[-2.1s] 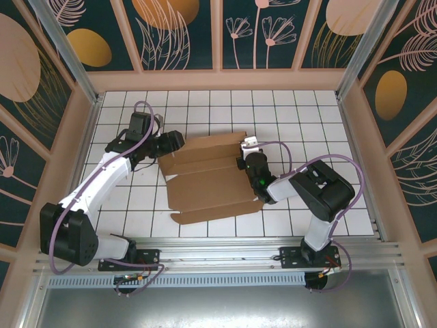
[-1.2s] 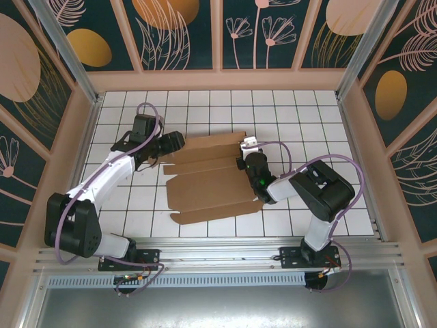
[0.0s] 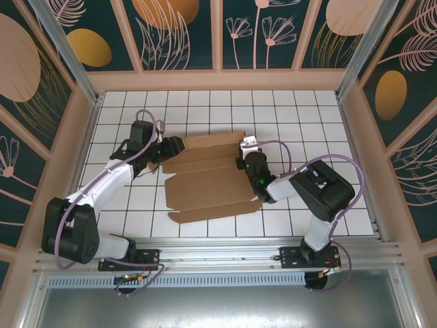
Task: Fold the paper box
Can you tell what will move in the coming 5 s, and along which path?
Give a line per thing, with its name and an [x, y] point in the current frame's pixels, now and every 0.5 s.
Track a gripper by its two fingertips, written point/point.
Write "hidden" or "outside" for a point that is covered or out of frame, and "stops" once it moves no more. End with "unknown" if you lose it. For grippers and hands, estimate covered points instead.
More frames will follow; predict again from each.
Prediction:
robot's left gripper: [176, 148]/[183, 145] [180, 144]/[182, 143] [170, 147]/[179, 143] [166, 153]/[167, 153] [166, 152]/[172, 149] [166, 150]/[172, 147] [164, 153]/[171, 149] [163, 151]/[169, 148] [174, 175]/[178, 173] [167, 165]/[176, 160] [162, 163]/[173, 158]

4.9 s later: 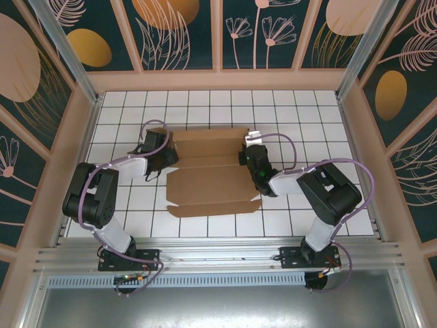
brown cardboard box: [209, 172] [209, 172] [208, 172] [209, 171] [211, 170] [213, 169] [214, 169] [215, 169] [214, 170] [213, 171] [218, 167]
robot's left gripper: [162, 162]/[173, 157] [168, 161]/[177, 156] [178, 157]/[185, 152] [180, 158]/[187, 153] [171, 160]/[180, 155] [153, 147]/[163, 144] [147, 137]/[162, 135] [155, 135]/[160, 134] [163, 134]/[163, 134] [167, 130]/[167, 130] [157, 138]/[167, 132]

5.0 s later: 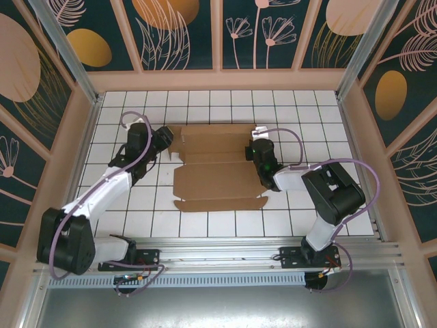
robot's left gripper: [158, 138]/[167, 131] [140, 122]/[153, 115] [162, 130]/[171, 125] [166, 148]/[173, 141] [167, 151]/[177, 146] [163, 149]/[174, 146] [169, 145]/[181, 144] [172, 144]/[184, 145] [175, 146]/[186, 148] [177, 148]/[189, 150] [167, 143]/[180, 145]

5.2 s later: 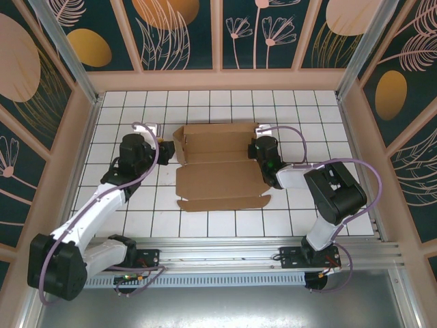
robot's left gripper: [163, 141]/[172, 142] [171, 151]/[181, 152] [178, 146]/[189, 148] [179, 139]/[188, 141] [177, 138]/[187, 141] [171, 133]/[187, 138] [180, 131]/[191, 135] [177, 135]/[187, 138] [177, 139]/[184, 140] [175, 145]/[185, 146] [173, 150]/[185, 150]

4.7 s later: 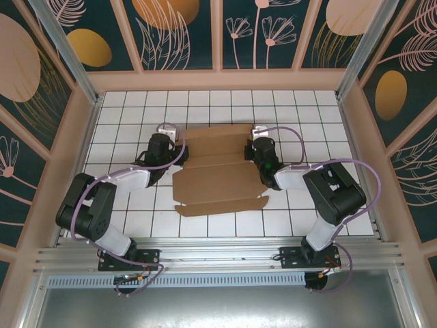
brown cardboard box: [219, 169] [216, 169] [212, 168] [208, 168] [205, 168] [205, 168] [209, 166] [212, 164] [208, 163] [206, 164] [209, 166]
robot's left gripper: [174, 148]/[185, 148] [172, 152]/[184, 152] [177, 152]/[181, 152] [170, 146]/[174, 146] [168, 145]/[171, 145] [167, 144]/[172, 143] [167, 150]/[178, 148] [166, 148]/[178, 146] [173, 140]/[177, 140] [170, 140]/[174, 139] [163, 144]/[177, 142]
robot's right gripper: [252, 139]/[253, 139] [252, 139]/[253, 139] [252, 139]/[253, 139] [246, 142]/[247, 142] [245, 143]/[246, 143] [244, 143]/[245, 143] [250, 139]/[251, 139] [250, 138]/[251, 138] [248, 139]/[249, 139] [245, 142]/[246, 142] [250, 138]/[251, 138]

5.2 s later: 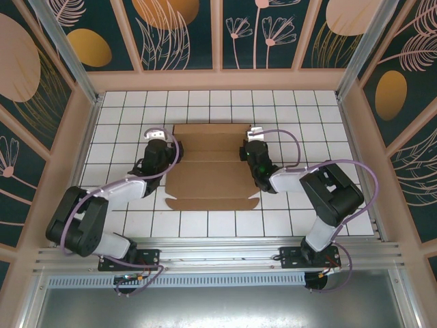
brown cardboard box: [212, 167] [213, 168] [213, 168] [213, 168] [213, 168] [212, 168] [210, 164] [191, 160] [176, 161] [169, 162] [170, 161]
robot's left gripper: [163, 145]/[177, 143] [154, 131]/[170, 128] [163, 128]/[177, 125] [168, 137]/[178, 134] [169, 130]/[183, 126] [154, 121]/[169, 117] [152, 122]/[168, 118] [131, 101]/[150, 95] [139, 103]/[157, 98] [137, 105]/[155, 99] [135, 105]/[153, 100]
robot's right gripper: [249, 139]/[251, 139] [244, 136]/[257, 134] [253, 117]/[264, 117] [248, 125]/[255, 125] [245, 113]/[248, 113] [231, 120]/[231, 120] [234, 115]/[234, 115] [245, 145]/[246, 145] [232, 118]/[240, 118] [186, 122]/[193, 119] [192, 130]/[200, 127]

